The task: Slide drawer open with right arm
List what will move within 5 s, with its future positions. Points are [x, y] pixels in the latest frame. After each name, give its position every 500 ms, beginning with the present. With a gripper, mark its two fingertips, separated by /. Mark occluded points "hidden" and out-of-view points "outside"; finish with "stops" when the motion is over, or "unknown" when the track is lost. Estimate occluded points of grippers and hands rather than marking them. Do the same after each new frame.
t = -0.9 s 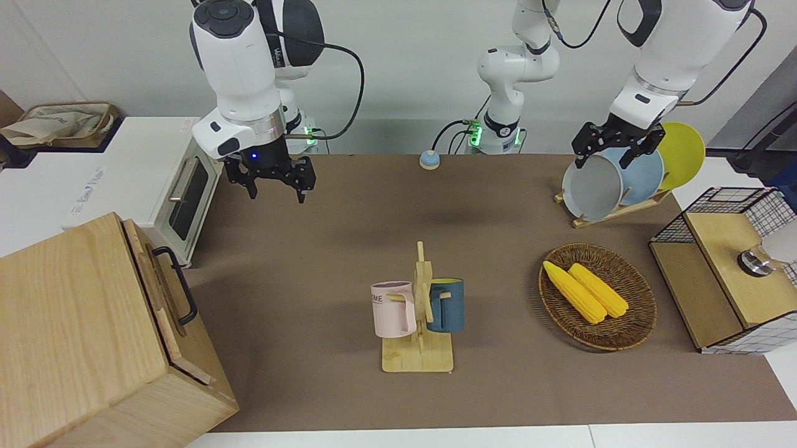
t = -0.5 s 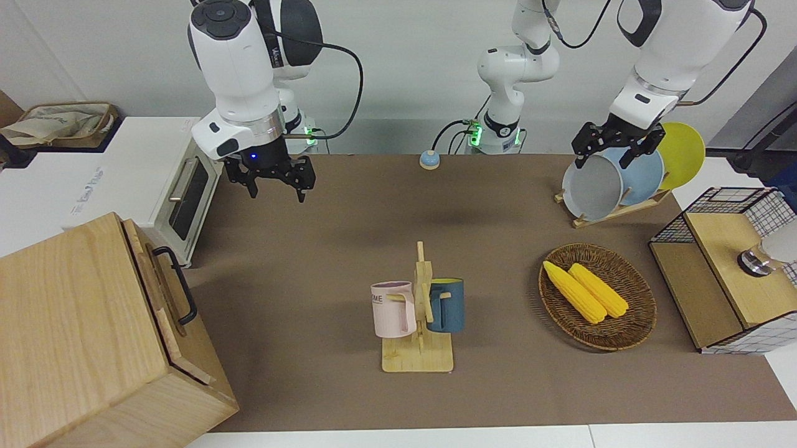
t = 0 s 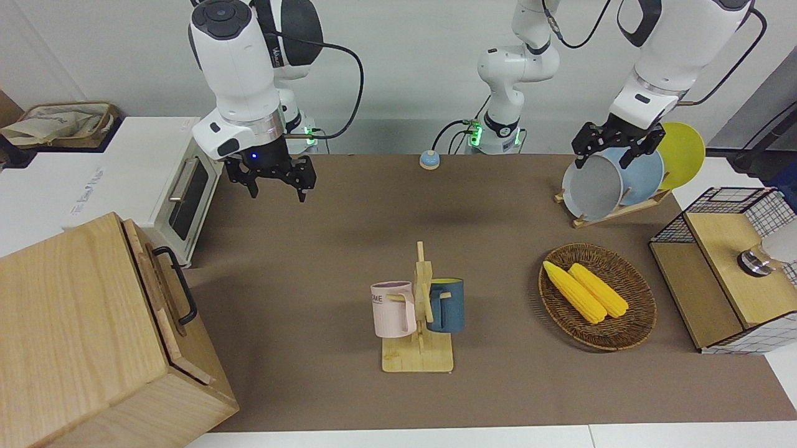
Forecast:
wooden drawer with black handle: [110, 329] [110, 329] [110, 329] [110, 329] [110, 329] [110, 329] [110, 329] [110, 329] [112, 328] [120, 324] [168, 300]
small green packet: hidden hidden hidden hidden hidden hidden hidden hidden hidden [148, 295] [197, 273]
robot's right gripper: [259, 195]/[302, 199] [243, 196]/[289, 201] [227, 193]/[271, 204] [214, 207]/[245, 225] [197, 243]/[220, 262] [169, 268]/[192, 287] [163, 279]/[183, 296] [171, 291]/[175, 294] [173, 290]/[177, 294] [199, 277]/[203, 281] [237, 259]/[240, 263]

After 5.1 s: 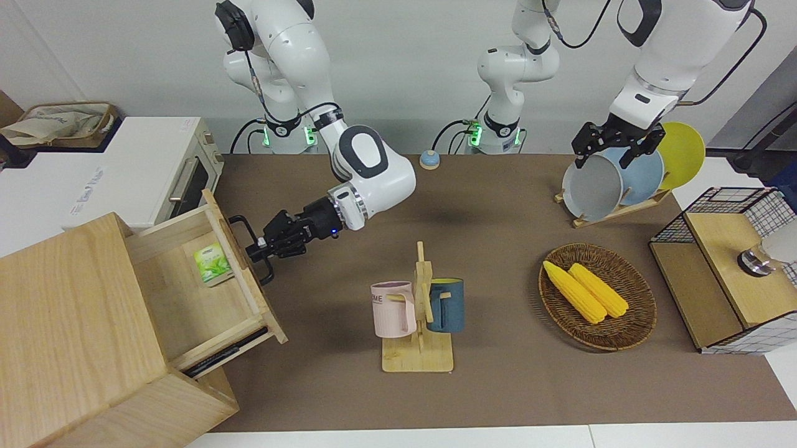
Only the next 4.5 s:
wooden drawer with black handle: [183, 292] [206, 281] [228, 270] stops
small green packet: [213, 265] [240, 252] [267, 239] stops
robot's right gripper: [246, 255]/[250, 259] [283, 239]/[285, 243] [303, 229]/[305, 233] [304, 229]/[306, 233] [313, 221]/[321, 238] [316, 218]/[325, 238] [326, 212]/[344, 230] [326, 204]/[356, 220] [302, 189]/[344, 198] [272, 181]/[320, 183]

